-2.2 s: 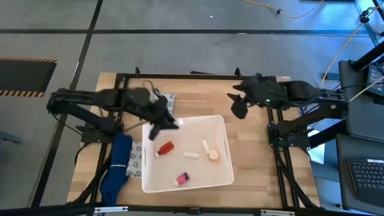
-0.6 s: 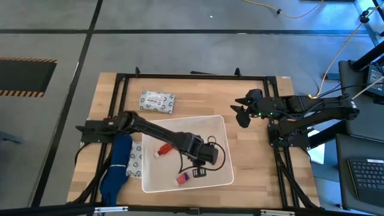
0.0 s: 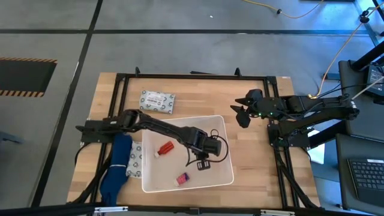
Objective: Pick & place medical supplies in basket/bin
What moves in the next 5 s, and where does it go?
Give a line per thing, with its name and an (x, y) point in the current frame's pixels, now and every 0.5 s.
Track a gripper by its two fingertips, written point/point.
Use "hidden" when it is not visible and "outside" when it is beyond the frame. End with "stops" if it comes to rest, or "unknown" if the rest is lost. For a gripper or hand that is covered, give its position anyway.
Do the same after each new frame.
robot's left gripper: (204, 151)/(204, 154) (203, 153)/(204, 157) (205, 148)/(206, 154) (201, 138)/(202, 146) (156, 128)/(159, 135) (144, 98)/(149, 102) (134, 91)/(139, 94) (146, 94)/(147, 94) (147, 98)/(147, 98) (152, 90)/(152, 90) (155, 87)/(155, 87)
robot's right gripper: (230, 107)/(235, 101) (231, 107)/(235, 101) (231, 107)/(236, 101) (232, 108)/(236, 102) (233, 108)/(238, 102) (229, 106)/(234, 100) (222, 91)/(225, 87) (222, 78)/(226, 76) (219, 77)/(223, 75) stops

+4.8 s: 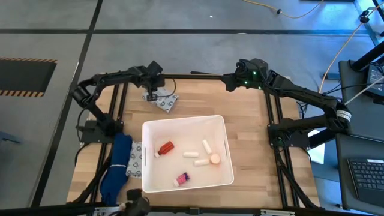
patterned packet with white label: (160, 98) (160, 98) (160, 98) (160, 98) (163, 95) (164, 94) (164, 94) (164, 94) (166, 94) (170, 94) (175, 94)
robot's left gripper: (156, 87)/(156, 88) (156, 86)/(156, 86) (156, 89)/(161, 92) (155, 93)/(161, 95) (159, 92)/(161, 98) (166, 83)/(167, 89) (153, 79)/(157, 82) (151, 89)/(155, 90) (149, 96)/(150, 96) (159, 96)/(159, 96) (166, 96)/(166, 96)
robot's right gripper: (219, 77)/(223, 75) (219, 77)/(223, 75) (220, 80)/(224, 77) (220, 80)/(224, 78) (220, 80)/(224, 78) (219, 79)/(223, 78) (220, 68)/(225, 67) (211, 74)/(215, 73) (197, 81)/(201, 81) (192, 86)/(199, 87) (185, 89)/(193, 90)

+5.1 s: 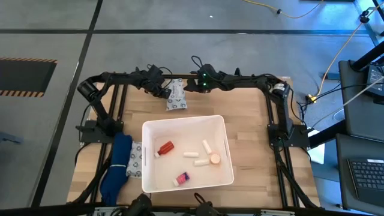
patterned packet with white label: (176, 94) (178, 94) (183, 95) (188, 97) (188, 98) (187, 96) (186, 93) (190, 86) (192, 86) (186, 109) (179, 132)
robot's left gripper: (166, 96)/(166, 96) (169, 96)/(169, 96) (173, 96)/(173, 96) (179, 102)/(179, 102) (177, 99)/(177, 99) (177, 99)/(177, 99) (172, 88)/(173, 89) (159, 66)/(161, 67) (155, 64)/(157, 65) (154, 72)/(156, 73) (153, 76)/(154, 78)
robot's right gripper: (184, 89)/(192, 90) (182, 93)/(191, 93) (183, 94)/(191, 95) (185, 96)/(193, 96) (186, 100)/(193, 99) (189, 100)/(192, 99) (188, 96)/(192, 95) (190, 81)/(192, 79) (199, 89)/(199, 85) (191, 127)/(192, 123) (184, 152)/(188, 149)

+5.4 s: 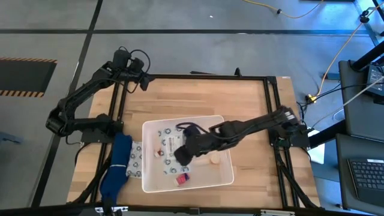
patterned packet with white label: (174, 150) (172, 156) (171, 162) (169, 166) stops
robot's left gripper: (152, 76)/(154, 78) (152, 78)/(154, 80) (152, 78)/(154, 80) (152, 78)/(154, 80) (148, 75)/(150, 78) (140, 89)/(140, 91) (137, 98)/(137, 98) (128, 108)/(128, 108) (125, 118)/(125, 118) (128, 129)/(128, 129) (122, 138)/(122, 138)
robot's right gripper: (179, 155)/(184, 151) (173, 163)/(179, 160) (171, 169)/(177, 166) (169, 168)/(177, 164) (173, 152)/(181, 146) (194, 121)/(203, 112) (222, 95)/(231, 86) (223, 87)/(231, 79) (219, 86)/(225, 78) stops

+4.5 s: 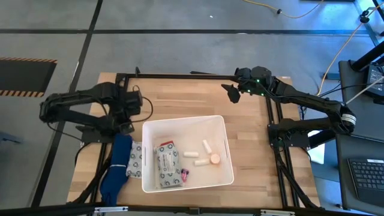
patterned packet with white label: (169, 166) (169, 166) (169, 166) (170, 166) (170, 165) (172, 164) (177, 161) stops
white patterned packet: (136, 160) (136, 160) (136, 160) (137, 160) (137, 157) (139, 151) (147, 128) (148, 112) stops
white gauze roll: (202, 162) (203, 162) (203, 162) (203, 162) (204, 162) (206, 162) (211, 161) stops
white plastic bin: (187, 154) (187, 154) (188, 154) (188, 154) (189, 153) (191, 152) (197, 149) stops
small pink bottle: (184, 176) (185, 176) (185, 176) (185, 176) (186, 176) (188, 176) (198, 173) (202, 172) (199, 172) (195, 172) (195, 172)
robot's left gripper: (128, 129)/(128, 129) (122, 138)/(122, 138) (129, 149)/(129, 149) (131, 158)/(131, 158) (136, 162)/(136, 162) (142, 153)/(142, 154) (145, 130)/(145, 130) (150, 111)/(150, 111) (159, 100)/(159, 100) (152, 86)/(152, 87) (141, 103)/(146, 106)

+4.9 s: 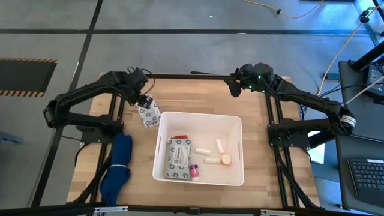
white patterned packet: (148, 111) (148, 111) (158, 103) (170, 97) (177, 98) (178, 99) stops
robot's left gripper: (139, 101)/(144, 103) (145, 107)/(152, 110) (157, 101)/(162, 106) (167, 94)/(172, 97) (175, 96)/(178, 100) (176, 96)/(179, 100) (178, 88)/(180, 92) (157, 92)/(158, 93) (160, 102)/(160, 102) (163, 104)/(163, 105) (172, 103)/(172, 103)
robot's right gripper: (224, 80)/(230, 74) (225, 77)/(232, 72) (225, 77)/(232, 72) (222, 77)/(229, 75) (204, 85)/(210, 84) (188, 94)/(194, 93) (185, 98)/(191, 97) (184, 101)/(190, 99) (183, 105)/(188, 104) stops

